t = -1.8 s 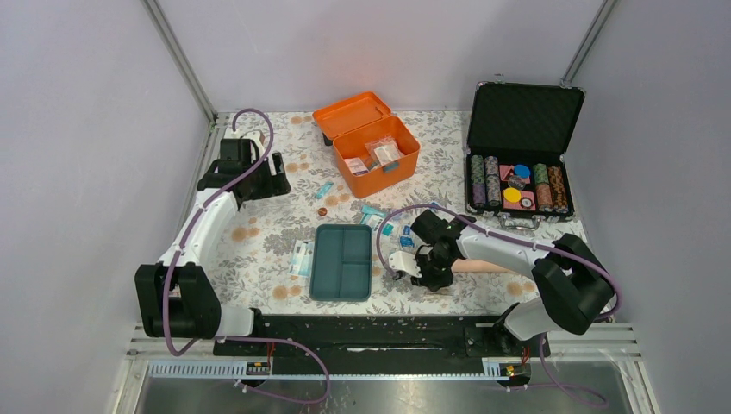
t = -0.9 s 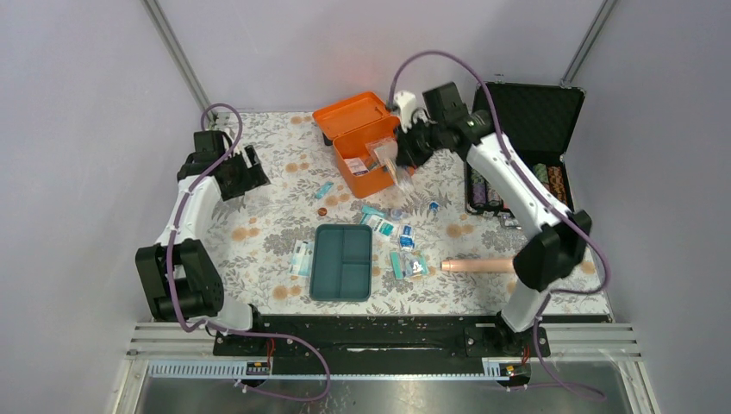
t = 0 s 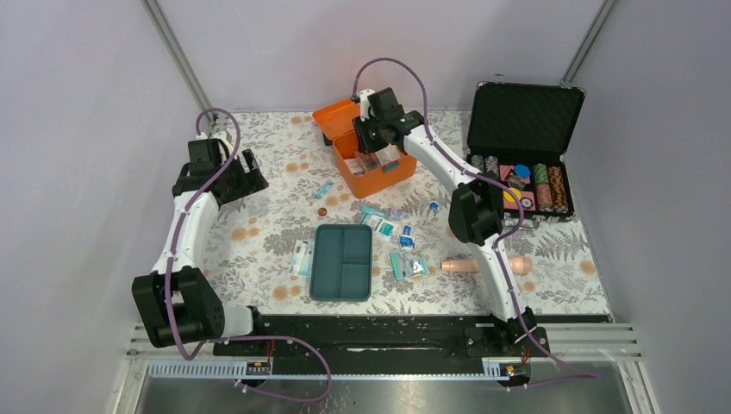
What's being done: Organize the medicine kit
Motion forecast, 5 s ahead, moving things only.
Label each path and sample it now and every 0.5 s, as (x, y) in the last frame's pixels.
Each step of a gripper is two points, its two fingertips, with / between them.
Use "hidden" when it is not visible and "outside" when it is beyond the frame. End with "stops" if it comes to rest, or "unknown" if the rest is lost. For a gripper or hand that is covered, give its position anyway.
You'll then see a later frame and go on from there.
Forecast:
clear pouch with teal header: (409, 265) (409, 265) (409, 265) (409, 265) (409, 265) (409, 265) (406, 254) (397, 222) (383, 163) (368, 125) (359, 152)
robot's left gripper: (242, 193)/(266, 184) (258, 204)/(281, 199) (288, 228)/(308, 235) (295, 239)/(314, 246) (288, 234)/(310, 239) (270, 212)/(293, 214) (266, 210)/(291, 211) (263, 204)/(287, 206) (261, 198)/(286, 200) stops
robot's right gripper: (360, 150)/(366, 147) (364, 140)/(373, 136) (400, 138)/(412, 133) (419, 196)/(429, 188) (421, 247)/(433, 233) (419, 252)/(429, 245) (419, 254)/(419, 254) (418, 224)/(418, 224) (384, 135)/(384, 135) (379, 127)/(379, 127) (367, 150)/(367, 150)

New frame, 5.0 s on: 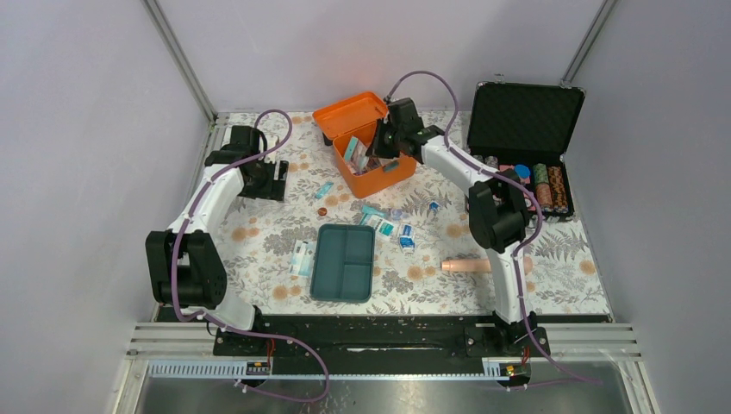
small clear packet: (395, 214) (395, 214) (395, 214) (395, 214) (395, 214) (394, 208) (386, 174) (379, 139) (374, 149) (373, 162) hidden
robot's right gripper: (367, 154)/(367, 154) (366, 159)/(374, 161) (372, 157)/(383, 154) (394, 202)/(396, 191) (408, 215)/(406, 203) (408, 214)/(407, 208) (410, 213)/(410, 213) (389, 146)/(389, 146) (381, 158)/(381, 158) (368, 161)/(371, 161) (367, 170)/(377, 167)

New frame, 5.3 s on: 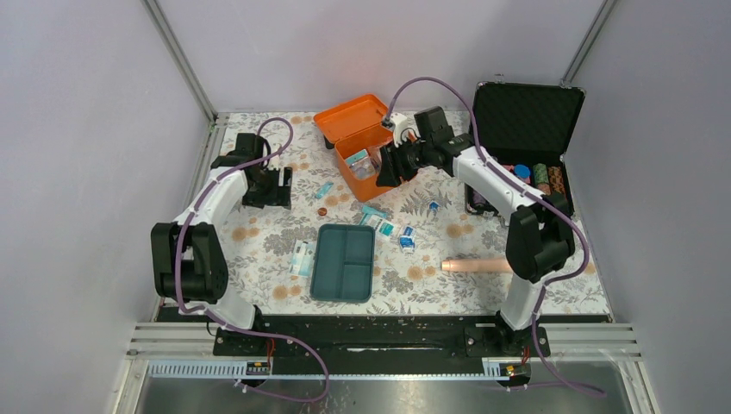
blue and white sachet: (407, 242) (407, 242) (407, 242) (407, 236) (408, 230) (406, 209) (389, 172) (379, 136) (392, 177) (399, 224) (400, 228)
robot's left gripper: (264, 206)/(289, 207) (269, 207)/(294, 206) (270, 204)/(295, 203) (269, 203)/(294, 202) (268, 197)/(293, 196) (294, 161)/(317, 168) (317, 154)/(342, 169) (318, 164)/(342, 175) (303, 167)/(329, 173) (290, 174)/(318, 177) (274, 192)/(301, 187)
robot's right gripper: (377, 184)/(386, 176) (403, 220)/(411, 208) (412, 235)/(421, 228) (406, 241)/(412, 236) (410, 236)/(410, 236) (410, 205)/(410, 205) (392, 157)/(392, 157) (384, 125)/(384, 125) (395, 170)/(395, 170) (396, 184)/(404, 178) (377, 171)/(384, 162)

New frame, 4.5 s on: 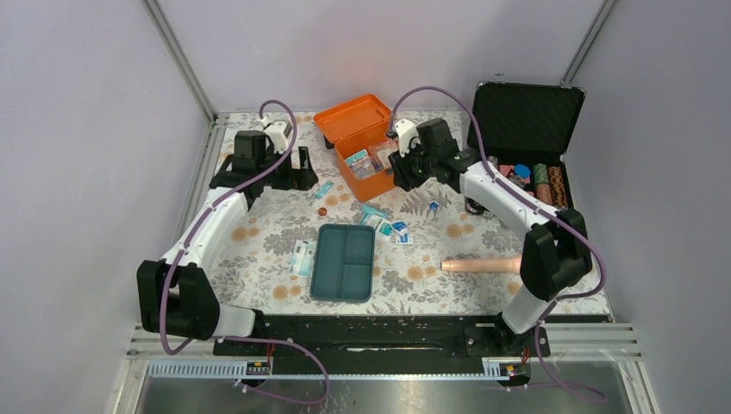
teal divided tray: (343, 263) (343, 263) (343, 263) (343, 263) (341, 262) (335, 262) (334, 264) (338, 261) (354, 225) (377, 133) (385, 127)
white and light blue packet: (302, 258) (302, 258) (302, 258) (302, 258) (302, 258) (296, 259) (292, 262) (291, 265) (286, 269) stops
robot's left gripper: (288, 176)/(317, 178) (274, 193)/(301, 187) (292, 208)/(309, 207) (286, 198)/(307, 198) (268, 190)/(291, 186) (259, 203)/(280, 194) (262, 201)/(283, 192) (265, 200)/(284, 190) (266, 196)/(285, 187) (257, 184)/(276, 175) (264, 190)/(283, 184)
robot's right gripper: (395, 182)/(402, 176) (376, 172)/(382, 163) (382, 215)/(388, 205) (368, 248)/(376, 234) (347, 257)/(357, 247) (338, 251)/(350, 244) (327, 254)/(340, 248) (333, 254)/(334, 253) (343, 220)/(343, 220) (368, 126)/(368, 126) (375, 127)/(375, 127)

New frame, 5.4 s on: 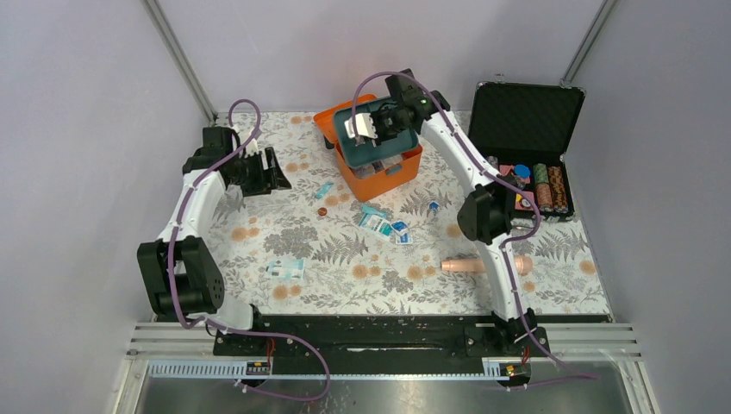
teal divided tray: (377, 132) (378, 140) (378, 144) stops
robot's left gripper: (271, 191)/(290, 186) (270, 193)/(289, 188) (270, 193)/(289, 188) (271, 193)/(289, 188) (271, 193)/(289, 188) (272, 192)/(291, 189) (280, 195)/(299, 198) (284, 213)/(300, 227) (283, 203)/(301, 214) (281, 199)/(300, 210) (283, 197)/(303, 205)
robot's right gripper: (365, 134)/(365, 134) (367, 142)/(367, 142) (371, 145)/(371, 145) (372, 152)/(370, 146) (370, 144)/(366, 133) (374, 138)/(375, 120) (398, 173)/(409, 159) (387, 209)/(395, 197) (375, 225)/(382, 215) (381, 227)/(386, 220) (381, 225)/(384, 220)

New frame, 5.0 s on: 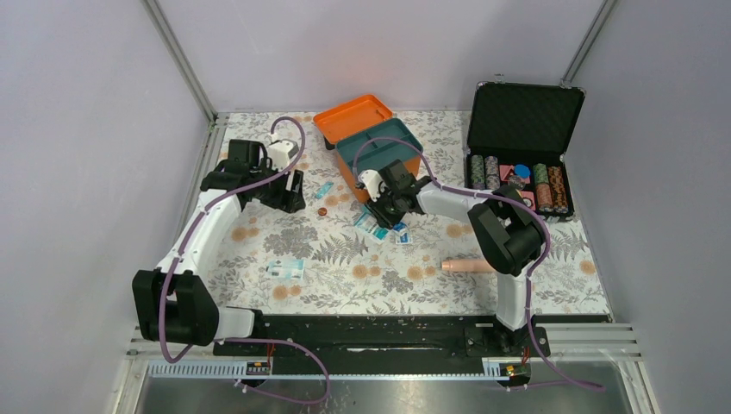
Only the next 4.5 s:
teal and white flat packet: (371, 226) (369, 234) (368, 236) (366, 238) (365, 240) (363, 237) stops
robot's left gripper: (284, 197)/(304, 204) (286, 194)/(307, 198) (287, 193)/(308, 196) (291, 200)/(312, 199) (294, 203)/(314, 201) (297, 204)/(317, 203) (312, 207)/(329, 201) (339, 219)/(349, 214) (337, 221)/(348, 217) (342, 228)/(350, 225)
robot's right gripper: (381, 226)/(385, 219) (378, 233)/(386, 223) (376, 237)/(381, 232) (372, 245)/(379, 233) (365, 255)/(380, 233) (366, 248)/(374, 234) (364, 244)/(367, 237) stops

